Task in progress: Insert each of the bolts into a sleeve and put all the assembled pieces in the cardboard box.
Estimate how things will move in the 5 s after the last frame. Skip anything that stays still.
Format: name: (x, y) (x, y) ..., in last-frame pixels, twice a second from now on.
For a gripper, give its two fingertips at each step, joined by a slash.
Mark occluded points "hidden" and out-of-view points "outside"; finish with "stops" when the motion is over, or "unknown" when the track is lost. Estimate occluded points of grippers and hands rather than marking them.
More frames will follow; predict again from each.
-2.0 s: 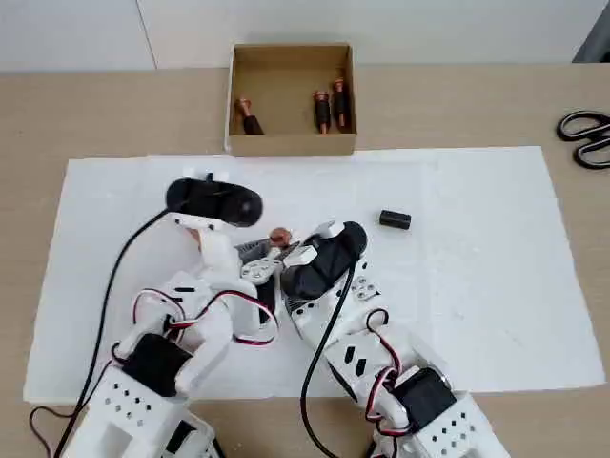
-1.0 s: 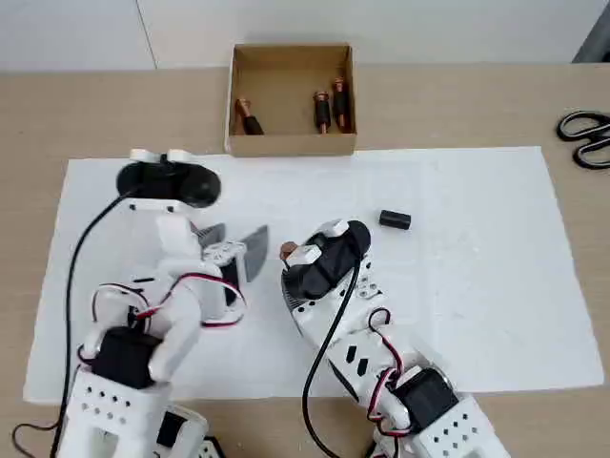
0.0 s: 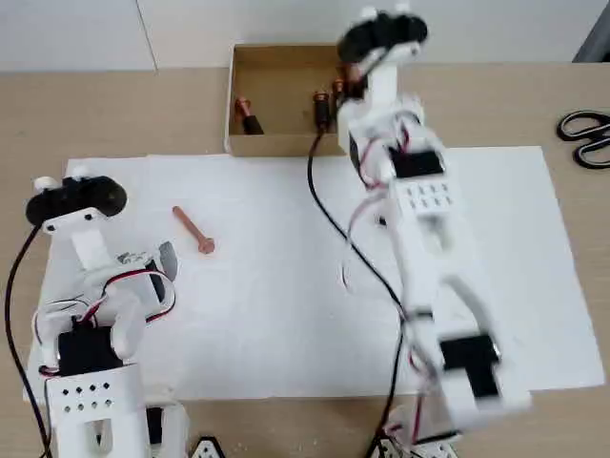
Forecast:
copper bolt: (353, 84) hidden hidden hidden (296, 112) stops
black sleeve: (354, 90) hidden hidden hidden hidden (298, 113) stops
left gripper: (132, 253)/(169, 241) (139, 258)/(168, 249) (146, 262)/(168, 257) (152, 267)/(168, 264) (154, 270)/(169, 268) (154, 270)/(169, 268) (141, 270)/(155, 268) (95, 267)/(108, 261) (96, 273)/(109, 269) stops
right gripper: (345, 93)/(363, 87) (327, 97)/(344, 92) (308, 101)/(326, 96) (290, 106)/(307, 101) (287, 106)/(312, 98) (299, 52)/(330, 45) (367, 31)/(404, 26) (448, 59)/(488, 61) (433, 153)/(464, 151) (411, 204)/(436, 195) (390, 226)/(410, 201)

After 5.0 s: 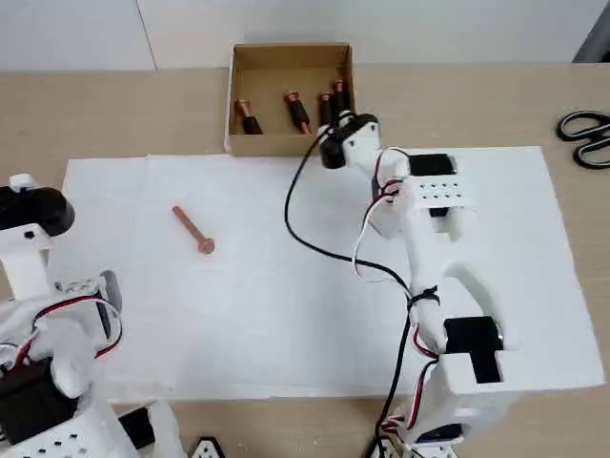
black sleeve: hidden hidden hidden hidden (407, 209) (397, 218) (385, 228) (379, 233) (380, 234) (394, 216) (409, 209)
left gripper: (97, 275)/(111, 270) (97, 275)/(111, 270) (97, 275)/(111, 270) (97, 275)/(111, 270) (97, 275)/(111, 270) (97, 275)/(111, 270) (97, 275)/(111, 270) (97, 275)/(111, 270) (97, 275)/(111, 269) (90, 258)/(104, 254) (113, 244)/(133, 240)
right gripper: (390, 226)/(410, 201) (390, 229)/(408, 203) (387, 232)/(402, 209) (391, 227)/(402, 210) (398, 214)/(414, 204) (389, 219)/(407, 213) (377, 230)/(395, 224) (371, 234)/(389, 230) (371, 235)/(389, 231) (385, 215)/(404, 213) (399, 207)/(419, 206)

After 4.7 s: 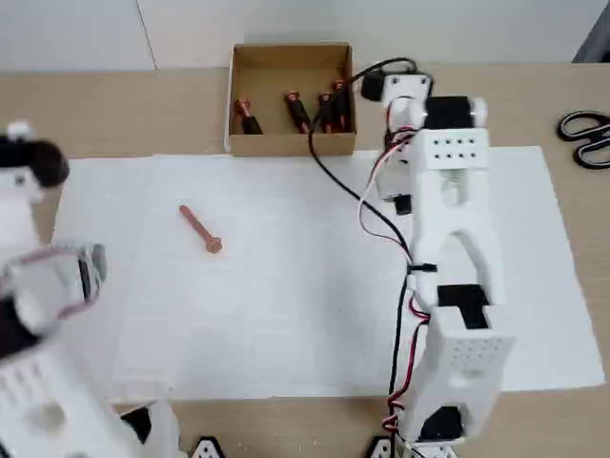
copper bolt: (201, 229) (201, 229) (201, 229) (202, 226) (207, 200) (209, 207) (210, 229) (211, 236) (211, 239) (210, 243) (210, 245)
black sleeve: (403, 203) (412, 213) (421, 222) (423, 224) (423, 226) stops
left gripper: (86, 247)/(100, 243) (131, 241)/(155, 237) (177, 236)/(209, 231) (193, 232)/(212, 229) (201, 201)/(211, 206) (198, 204)/(203, 213) (197, 225)/(198, 235) (195, 215)/(199, 224) (187, 190)/(198, 197) (179, 165)/(197, 170) (183, 185)/(192, 192)
right gripper: (394, 201)/(414, 200) (402, 211)/(423, 209) (411, 220)/(432, 219) (413, 222)/(434, 220) (412, 224)/(433, 222) stops

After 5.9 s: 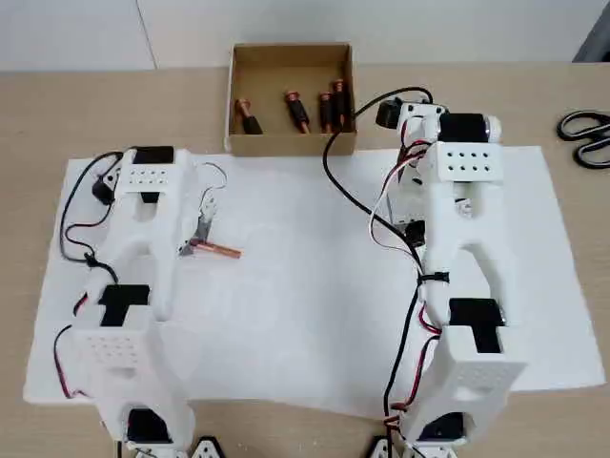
copper bolt: (210, 248) (213, 256) (214, 223) (221, 200) (233, 202) (220, 199) (207, 196) (254, 200) (293, 202) (314, 215) (315, 223)
left gripper: (195, 240)/(181, 255) (201, 244)/(189, 257) (200, 213)/(203, 213) (205, 186)/(218, 180) (218, 178)/(234, 175) (203, 177)/(222, 173) (189, 176)/(210, 172) (245, 178)/(264, 177) (285, 180)/(304, 181) (307, 194)/(325, 196) (308, 205)/(326, 205)
right gripper: (405, 231)/(426, 229) (405, 231)/(426, 229) (406, 230)/(427, 228) (402, 232)/(424, 228) (396, 236)/(418, 228) (366, 245)/(387, 237) (337, 255)/(356, 246) (338, 265)/(356, 256) (327, 267)/(345, 258) (320, 273)/(338, 265) (318, 275)/(336, 266)

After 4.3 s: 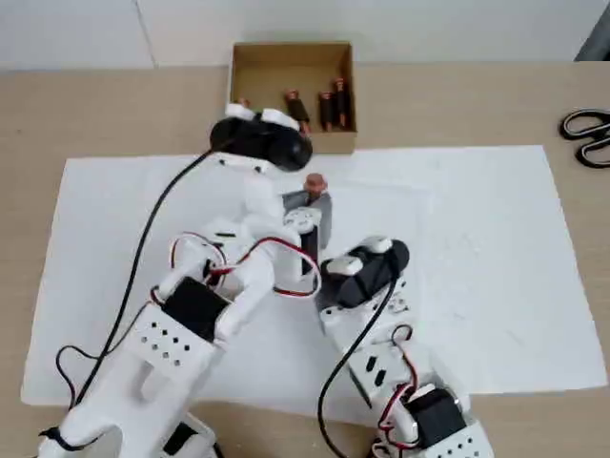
copper bolt: (314, 213) (314, 218) (316, 231) (319, 236) (323, 251) (325, 264) (329, 268) (330, 268) (328, 274) stops
left gripper: (307, 192)/(326, 194) (307, 198)/(324, 198) (310, 216)/(328, 216) (312, 222)/(330, 223) (316, 238)/(335, 241) (317, 252)/(334, 257) (320, 257)/(337, 265) (320, 258)/(339, 270) (304, 254)/(335, 275) (252, 232)/(305, 243) (192, 219)/(265, 216)
right gripper: (321, 272)/(338, 263) (318, 275)/(336, 266) (318, 275)/(336, 266) (319, 275)/(337, 266) (319, 275)/(337, 266) (319, 276)/(337, 268) (321, 275)/(339, 267) (321, 275)/(339, 266) (319, 275)/(337, 267) (319, 275)/(337, 267) (317, 240)/(335, 232)

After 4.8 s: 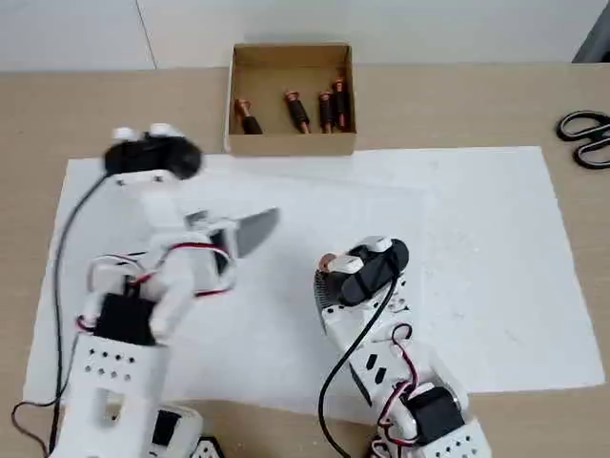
copper bolt: (329, 277) hidden hidden hidden hidden hidden (283, 115) stops
left gripper: (208, 212)/(278, 209) (168, 230)/(245, 227) (128, 248)/(211, 245) (112, 256)/(198, 252) (112, 256)/(198, 252) (112, 256)/(198, 252) (95, 252)/(190, 231) (81, 243)/(179, 215) (77, 232)/(170, 211) (88, 221)/(172, 202) (115, 239)/(190, 223)
right gripper: (319, 275)/(337, 266) (313, 187)/(331, 180) (307, 100)/(325, 93) (286, 79)/(304, 73) (269, 100)/(286, 94) (269, 84)/(300, 74) (282, 47)/(330, 35) (333, 55)/(399, 44) (402, 93)/(490, 82) (406, 188)/(477, 181) (393, 217)/(452, 211)

